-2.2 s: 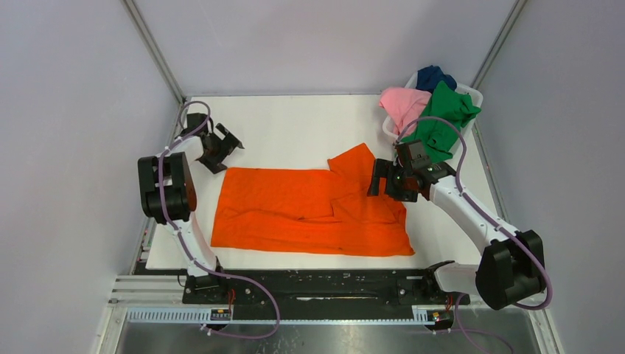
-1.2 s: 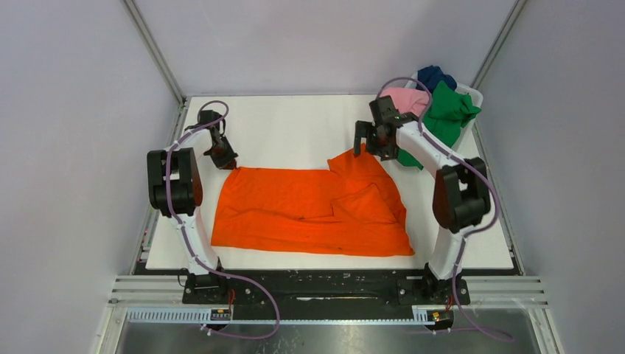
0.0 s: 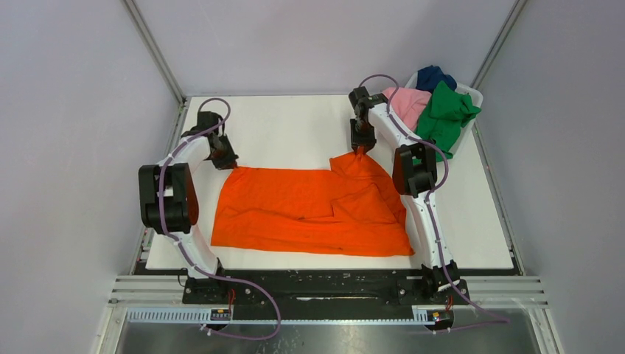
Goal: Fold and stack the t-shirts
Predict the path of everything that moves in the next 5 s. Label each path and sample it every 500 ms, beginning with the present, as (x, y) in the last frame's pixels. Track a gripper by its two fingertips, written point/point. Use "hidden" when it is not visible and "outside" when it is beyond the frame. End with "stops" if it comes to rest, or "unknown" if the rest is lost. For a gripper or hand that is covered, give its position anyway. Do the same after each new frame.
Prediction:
orange t-shirt: (314, 208) (314, 209) (312, 211) (312, 217) (312, 220) (312, 222) (312, 222) (312, 222) (310, 225) stops
robot's left gripper: (236, 166)/(236, 166) (235, 166)/(236, 166) (232, 172)/(233, 172) (219, 183)/(219, 183) (217, 188)/(218, 187) (188, 210)/(201, 183) (233, 201)/(249, 180) (230, 205)/(247, 184) (229, 204)/(246, 183) (225, 205)/(243, 185) (247, 193)/(270, 178)
robot's right gripper: (356, 153)/(364, 153) (362, 156)/(363, 156) (360, 166)/(361, 166) (372, 186)/(373, 186) (375, 203)/(377, 202) (370, 241)/(396, 239) (343, 209)/(368, 207) (343, 214)/(367, 209) (334, 238)/(355, 225) (337, 263)/(357, 246) (352, 257)/(377, 256)

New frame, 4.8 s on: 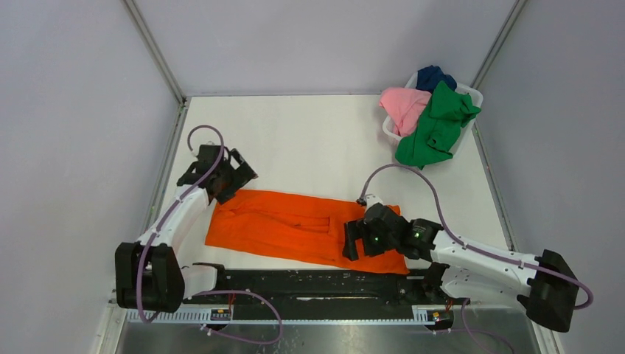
orange t-shirt: (308, 231) (307, 221) (314, 193) (333, 196) (334, 196) (334, 196) (334, 196) (334, 197) (335, 198) (333, 181) (331, 172)
robot's left gripper: (235, 194)/(256, 176) (254, 213)/(277, 200) (292, 210)/(313, 197) (335, 227)/(356, 213) (312, 215)/(336, 206) (300, 260)/(321, 259) (309, 273)/(316, 274) (312, 274)/(313, 274) (316, 268)/(317, 268) (313, 207)/(314, 207) (307, 177)/(308, 177)
robot's right gripper: (343, 253)/(367, 246) (351, 223)/(375, 230) (337, 146)/(356, 156) (315, 117)/(330, 130) (329, 94)/(351, 103) (363, 225)/(387, 230) (367, 262)/(383, 267) (368, 271)/(368, 271) (369, 272)/(369, 272) (360, 210)/(360, 210) (352, 169)/(352, 169)

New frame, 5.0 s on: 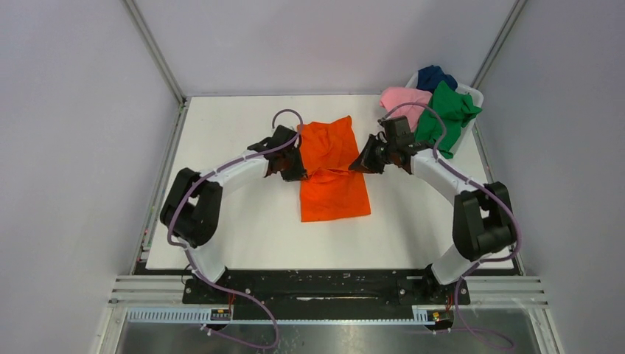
orange t-shirt: (331, 171) (331, 171) (331, 171) (331, 171) (332, 175) (337, 193) (338, 191) (339, 177) (336, 169) stops
robot's left gripper: (306, 178)/(307, 177) (291, 164)/(315, 155) (288, 213)/(311, 205) (304, 218)/(314, 215) (309, 218)/(309, 218) (307, 231)/(308, 231) (305, 189)/(306, 189) (308, 154)/(308, 154) (305, 144)/(306, 142) (296, 135)/(315, 121) (312, 172)/(333, 161)
robot's right gripper: (351, 168)/(351, 168) (345, 146)/(365, 158) (362, 207)/(381, 217) (364, 213)/(372, 218) (366, 215)/(366, 215) (370, 242)/(370, 242) (373, 199)/(373, 199) (369, 153)/(369, 153) (365, 141)/(365, 141) (355, 122)/(372, 135) (342, 150)/(360, 161)

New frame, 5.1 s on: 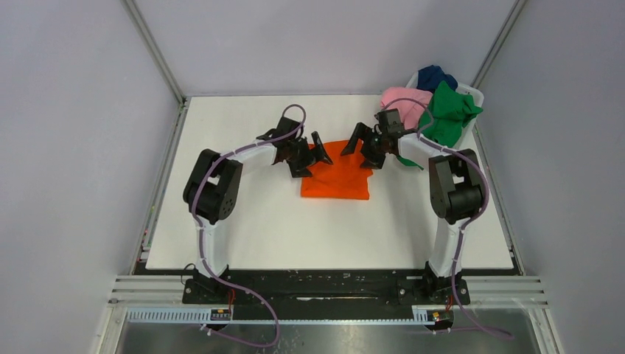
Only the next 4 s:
orange t-shirt: (337, 170) (322, 192) (318, 197) (315, 194) (282, 167) (237, 136) (216, 128) stops
robot's left gripper: (312, 175)/(332, 163) (291, 196)/(312, 184) (269, 196)/(293, 186) (294, 188)/(295, 187) (257, 146)/(258, 146) (205, 124)/(205, 123) (178, 114)/(202, 105) (218, 122)/(247, 110) (240, 204)/(266, 196)
robot's right gripper: (342, 154)/(360, 165) (326, 183)/(347, 191) (332, 178)/(352, 185) (348, 185)/(370, 191) (378, 174)/(403, 182) (390, 176)/(417, 184) (391, 176)/(418, 184) (390, 188)/(415, 197) (397, 204)/(422, 213)

